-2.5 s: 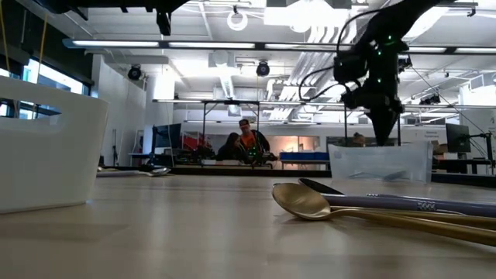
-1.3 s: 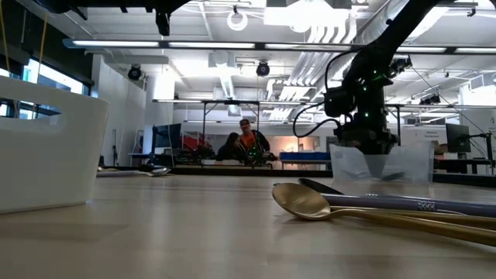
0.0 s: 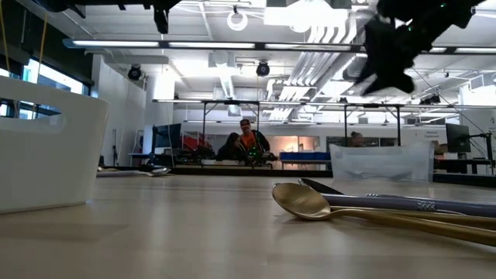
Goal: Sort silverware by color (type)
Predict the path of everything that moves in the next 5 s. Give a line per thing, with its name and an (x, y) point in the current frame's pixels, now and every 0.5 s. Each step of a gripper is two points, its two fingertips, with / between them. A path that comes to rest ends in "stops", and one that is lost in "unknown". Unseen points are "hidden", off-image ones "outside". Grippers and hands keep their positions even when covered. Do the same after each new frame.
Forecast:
robot's left gripper: outside outside (202, 5)/(202, 5) (202, 6)/(202, 6) (202, 6)/(202, 6) (202, 6)/(202, 6) (202, 6)/(202, 6) (202, 11)/(202, 11) (202, 15)/(202, 15) stops
robot's right gripper: (353, 85)/(358, 94) (304, 4)/(302, 17) (290, 12)/(290, 13) (290, 12)/(290, 12) (290, 11)/(290, 11) (291, 10)/(291, 10) (291, 12)/(291, 12) (287, 29)/(287, 29) (319, 43)/(319, 43) (384, 117)/(384, 117) (378, 157)/(378, 157)

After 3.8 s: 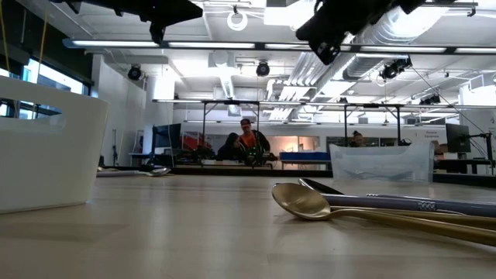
silver spoon: (372, 196) (372, 196) (372, 196) (372, 196) (372, 196) (372, 196) (372, 196) (372, 196) (384, 196) (395, 196) (389, 188)
robot's right gripper: (299, 38)/(299, 38) (343, 72)/(343, 72) (368, 149)/(368, 149) (384, 141)/(384, 141) (356, 149)/(356, 149) (357, 179)/(380, 185) (368, 198)/(393, 201) (371, 213)/(395, 215) (387, 219)/(396, 219) (392, 219)/(392, 219) (370, 188)/(371, 188)

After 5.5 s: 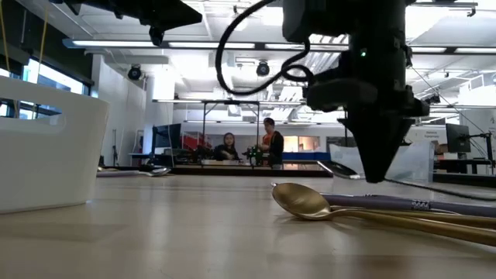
silver spoon: (390, 181) (403, 142) (366, 124) (300, 44) (295, 32) (291, 20) (287, 19) (283, 17) (279, 16) (281, 17) (284, 18)
robot's left gripper: (201, 19)/(201, 19) outside (189, 2)/(189, 2) outside outside outside outside outside (220, 5)/outside (244, 2)/outside outside
robot's right gripper: (371, 180)/(371, 180) (388, 142)/(388, 142) (349, 118)/(349, 118) (294, 36)/(294, 36) outside outside outside outside outside outside outside

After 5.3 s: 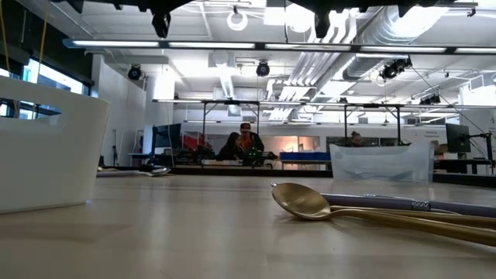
silver spoon: (285, 19) (285, 20) (324, 62) (363, 114) (380, 151) (379, 169) (377, 173) stops
robot's left gripper: outside outside outside (199, 2)/(199, 2) stops
robot's right gripper: outside outside (305, 50)/(305, 50) (368, 122)/(368, 122) (374, 152)/(374, 152) (377, 170)/(377, 170) (375, 170)/(376, 170) (375, 169)/(379, 169) (355, 118)/(362, 121) (294, 23)/(296, 36) outside/(264, 4)

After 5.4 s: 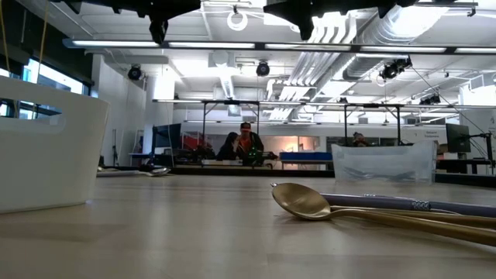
robot's left gripper: (200, 6)/(200, 6) (200, 6)/(200, 6) (200, 6)/(200, 6) (200, 6)/(200, 6) (200, 3)/(200, 3) outside outside outside (204, 11)/(204, 9) (163, 101)/(171, 96) (146, 147)/(154, 145)
robot's right gripper: outside/(264, 9) (265, 2)/(265, 4) (275, 18)/(275, 18) (294, 19)/(294, 19) (303, 8)/(303, 8) (279, 9)/(279, 9) (279, 8)/(279, 8) (279, 8)/(279, 8) (279, 8)/(279, 8) (279, 9)/(279, 9) (280, 17)/(280, 17)

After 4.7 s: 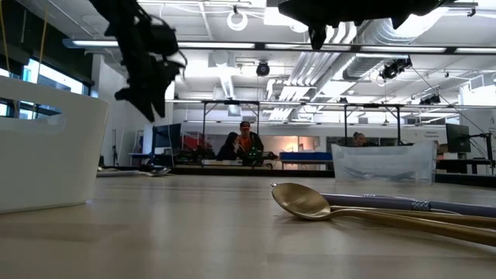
gray-handled spoon: (133, 173) (133, 173) (133, 173) (133, 173) (137, 165) (160, 121) (190, 56) (191, 29) stops
robot's left gripper: (154, 120)/(163, 116) (141, 159)/(149, 158) (141, 170)/(147, 171) (143, 171)/(146, 171) (147, 170)/(147, 170) (178, 113)/(178, 113) (193, 37)/(193, 37) (193, 7)/(193, 7) stops

